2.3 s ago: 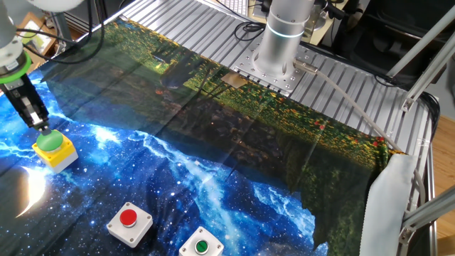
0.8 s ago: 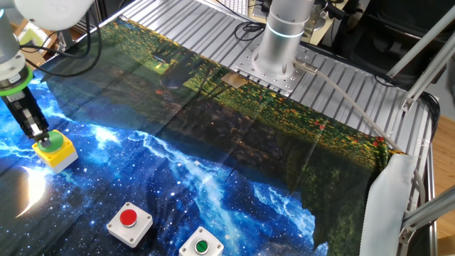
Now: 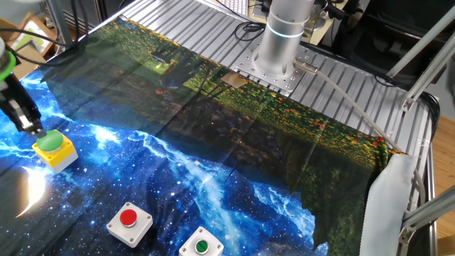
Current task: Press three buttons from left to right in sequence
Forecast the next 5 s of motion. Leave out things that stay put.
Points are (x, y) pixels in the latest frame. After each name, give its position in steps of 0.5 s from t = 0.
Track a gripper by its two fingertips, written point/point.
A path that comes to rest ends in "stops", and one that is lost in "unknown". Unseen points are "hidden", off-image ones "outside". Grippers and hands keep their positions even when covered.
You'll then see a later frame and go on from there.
black robot gripper: (39, 137)/(44, 135) (56, 144)/(61, 142) (56, 144)/(61, 142) (56, 144)/(61, 142) (59, 146)/(64, 143) (63, 148)/(68, 145) stops

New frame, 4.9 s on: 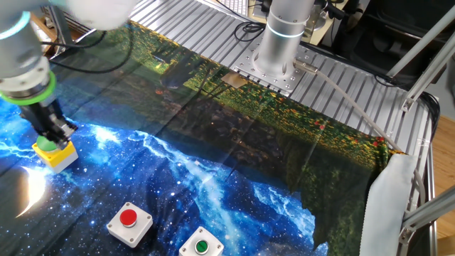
black robot gripper: (63, 148)/(67, 144) (64, 147)/(68, 144) (65, 150)/(68, 146) (71, 156)/(75, 152) (71, 156)/(75, 152) (101, 176)/(105, 173) (107, 191)/(112, 188) (113, 192)/(118, 190) (113, 194)/(118, 192) (111, 195)/(115, 192) (109, 195)/(112, 191)

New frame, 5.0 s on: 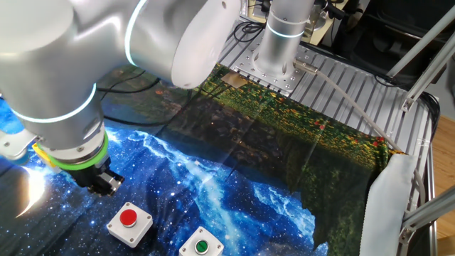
black robot gripper: (109, 195)/(112, 191) (109, 194)/(112, 190) (109, 193)/(112, 189) (109, 193)/(112, 189) (109, 193)/(112, 189) (114, 200)/(118, 196) (132, 219)/(136, 216) (136, 213)/(140, 209) (139, 207)/(143, 203) (140, 209)/(144, 205) (146, 209)/(150, 206)

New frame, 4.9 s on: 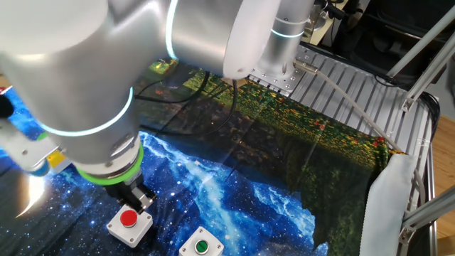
black robot gripper: (141, 208)/(145, 205) (167, 214)/(171, 210) (190, 216)/(194, 213) (194, 214)/(198, 211) (194, 212)/(198, 209) (194, 210)/(198, 208) (192, 209)/(197, 207) (204, 220)/(209, 219) (215, 230)/(220, 229) (217, 232)/(222, 230) (215, 236)/(220, 234)

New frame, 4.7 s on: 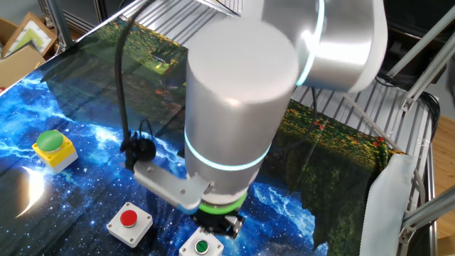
black robot gripper: (217, 232)/(222, 230) (214, 238)/(218, 237) (210, 244)/(215, 243) (208, 248)/(213, 247) (209, 250)/(213, 248) (209, 249)/(213, 248) (209, 249)/(214, 247) (207, 250)/(212, 249) stops

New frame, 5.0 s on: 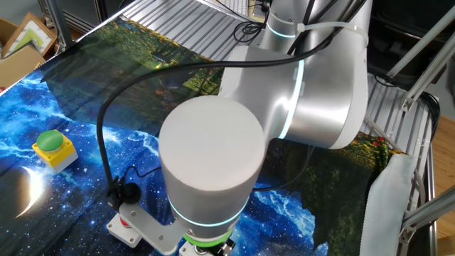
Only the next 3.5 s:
black robot gripper: (206, 251)/(210, 250) (205, 254)/(210, 252) (203, 251)/(208, 250) (204, 252)/(208, 251) (207, 250)/(211, 248) (207, 242)/(211, 240) (205, 240)/(209, 238) (203, 238)/(208, 236)

